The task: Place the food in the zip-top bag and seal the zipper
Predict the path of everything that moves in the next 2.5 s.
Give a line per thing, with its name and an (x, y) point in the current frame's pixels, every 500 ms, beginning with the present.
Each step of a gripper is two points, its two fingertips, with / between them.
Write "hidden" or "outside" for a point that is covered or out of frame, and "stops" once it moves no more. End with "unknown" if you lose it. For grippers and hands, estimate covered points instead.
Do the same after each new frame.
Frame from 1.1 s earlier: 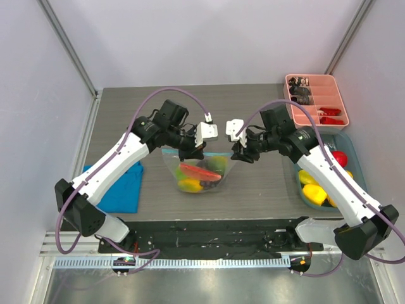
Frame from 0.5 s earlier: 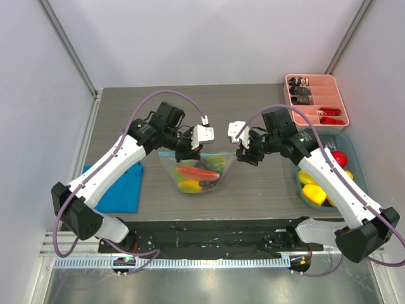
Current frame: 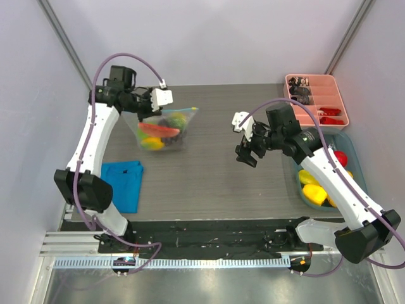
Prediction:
clear zip-top bag of toy fruit: (159, 129) (133, 111) (136, 129) stops
robot's left gripper: (162, 113)/(162, 114) (134, 97)/(134, 98) (129, 146)/(129, 146) (129, 135)/(129, 135) (124, 136)/(128, 155) (114, 118)/(132, 123)
robot's right gripper: (237, 159)/(243, 139) (237, 158)/(245, 139) (237, 158)/(245, 139) (237, 158)/(245, 140) (240, 157)/(250, 137) (254, 152)/(273, 138)

